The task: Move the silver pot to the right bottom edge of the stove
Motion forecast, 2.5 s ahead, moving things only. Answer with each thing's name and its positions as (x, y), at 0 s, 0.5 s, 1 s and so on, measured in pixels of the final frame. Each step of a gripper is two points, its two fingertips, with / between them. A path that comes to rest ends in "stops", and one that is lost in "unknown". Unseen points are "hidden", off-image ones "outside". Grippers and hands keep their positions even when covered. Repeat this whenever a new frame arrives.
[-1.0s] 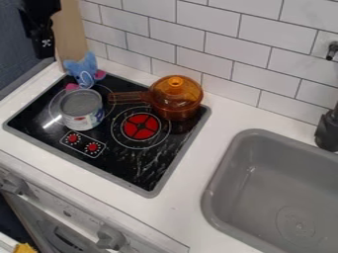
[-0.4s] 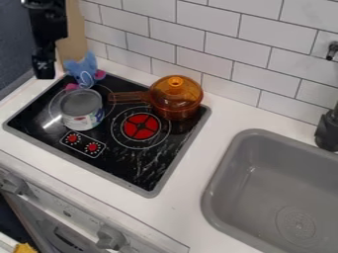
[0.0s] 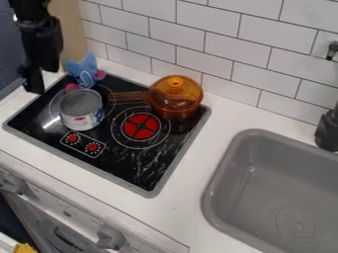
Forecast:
silver can-like pot with label: (82, 109) (82, 109) (88, 113) (102, 121) (125, 142) (140, 157)
black robot gripper: (37, 92)/(53, 71) (44, 108)/(64, 86) (58, 115)/(78, 93) (72, 124)/(94, 100) (93, 144)/(119, 120) (108, 159)/(135, 133)

